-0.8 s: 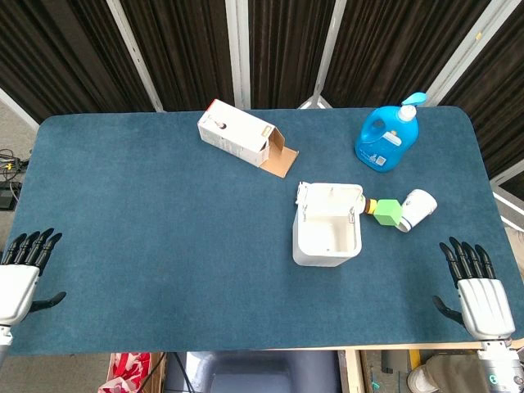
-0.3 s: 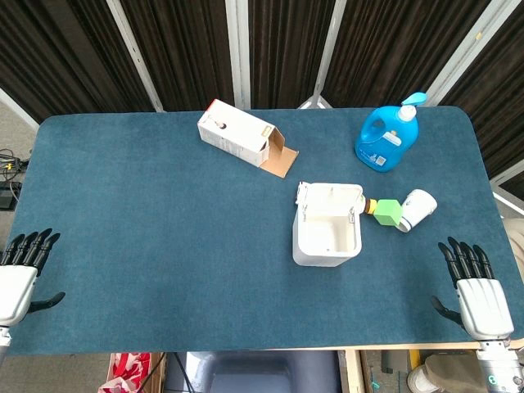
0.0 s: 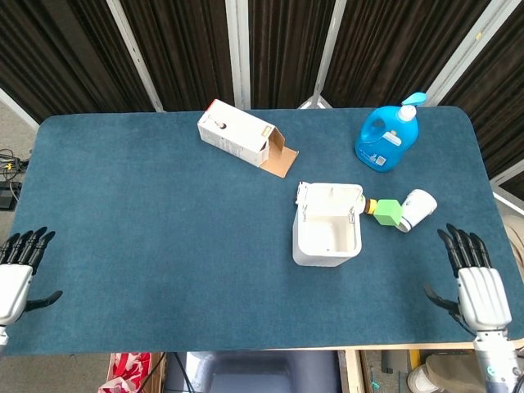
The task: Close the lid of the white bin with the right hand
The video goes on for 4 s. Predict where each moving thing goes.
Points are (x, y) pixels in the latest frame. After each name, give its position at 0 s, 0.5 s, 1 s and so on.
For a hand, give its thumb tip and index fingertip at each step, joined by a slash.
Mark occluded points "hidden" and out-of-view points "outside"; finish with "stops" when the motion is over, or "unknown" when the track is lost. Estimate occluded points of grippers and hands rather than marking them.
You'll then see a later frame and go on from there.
white bin lid: (332, 200) (332, 200) (332, 200) (332, 200) (331, 211) (331, 221) (330, 225) stops
right robot hand: (425, 287)/(438, 230) (409, 224)/(417, 174) (384, 201)/(377, 163) (363, 209)/(350, 182) (352, 234)/(337, 212) (350, 251)/(335, 231) (348, 262)/(333, 237) (345, 268)/(330, 242) (350, 258)/(337, 223)

